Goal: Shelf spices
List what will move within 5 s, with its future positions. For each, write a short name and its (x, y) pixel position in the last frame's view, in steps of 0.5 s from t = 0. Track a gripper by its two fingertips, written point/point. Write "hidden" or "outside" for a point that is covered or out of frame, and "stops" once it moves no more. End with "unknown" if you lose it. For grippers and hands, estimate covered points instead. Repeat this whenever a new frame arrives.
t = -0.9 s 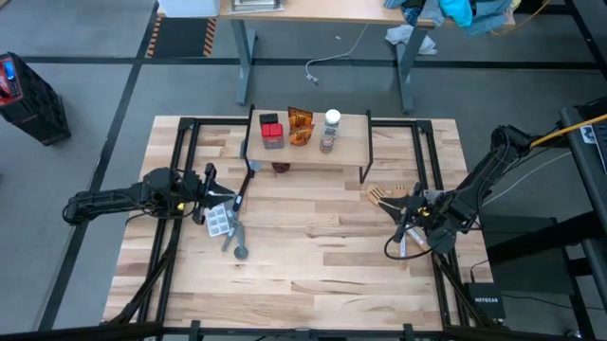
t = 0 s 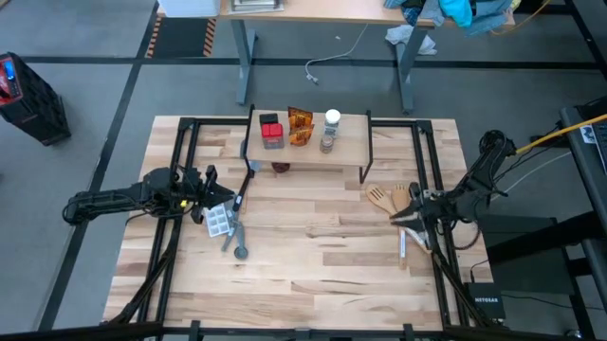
robot's right gripper: (390, 223)/(389, 218) (411, 254)/(407, 250) (417, 271)/(412, 268) (421, 275)/(416, 271) (411, 263)/(406, 259) (394, 235)/(390, 231) (382, 218)/(379, 214) (375, 203)/(374, 198) (377, 201)/(376, 197) (376, 193)/(376, 189) (376, 192)/(376, 188)

